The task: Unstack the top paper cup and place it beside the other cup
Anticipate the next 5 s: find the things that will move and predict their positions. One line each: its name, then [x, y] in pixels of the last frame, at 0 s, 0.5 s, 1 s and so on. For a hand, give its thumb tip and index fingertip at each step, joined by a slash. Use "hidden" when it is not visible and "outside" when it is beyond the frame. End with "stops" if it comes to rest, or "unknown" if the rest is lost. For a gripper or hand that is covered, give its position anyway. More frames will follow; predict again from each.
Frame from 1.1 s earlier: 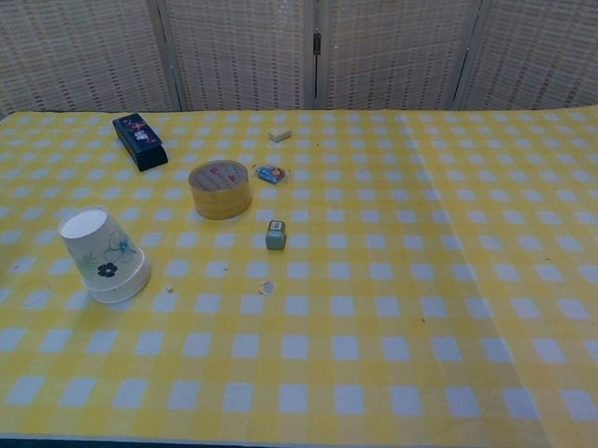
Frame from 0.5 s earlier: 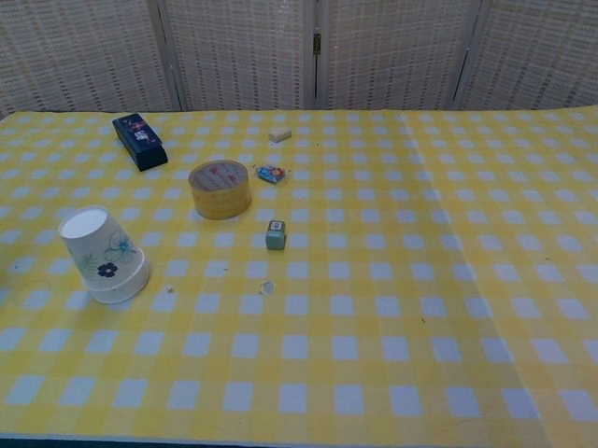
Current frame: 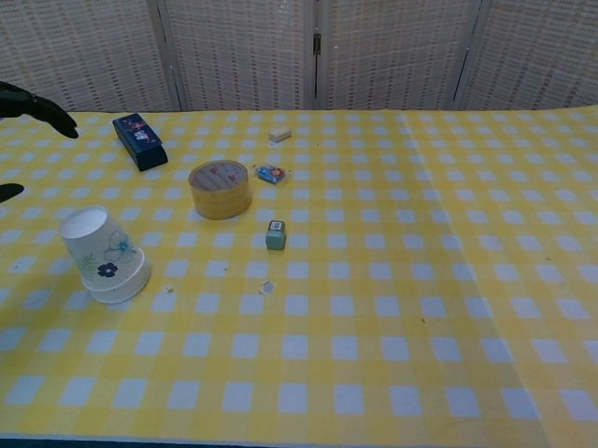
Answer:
white paper cup with flower print: [99, 247] [99, 247] [99, 247] [99, 247] [100, 247] [100, 247] [100, 246] [94, 225] [77, 174] [54, 178] [39, 233]
five-fingered robot hand: [22, 188]/[77, 136] [59, 223]/[123, 156] [65, 247]/[131, 184] [68, 246]/[123, 201] [71, 245]/[120, 206] [71, 245]/[116, 212] [71, 243]/[113, 212] [63, 221]/[108, 189] [43, 168]/[89, 134] [23, 172]/[66, 140] [12, 228]/[55, 197]

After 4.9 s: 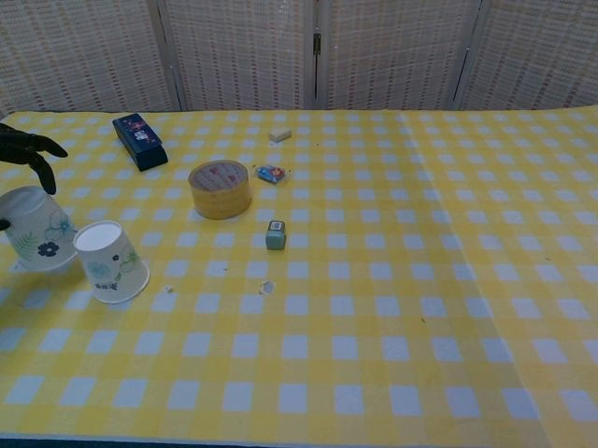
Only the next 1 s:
white paper cup with flower print: [36, 229] [50, 250] [54, 260]
five-fingered robot hand: [9, 224]/[52, 193] [23, 245]/[67, 213] [17, 233]/[67, 187]

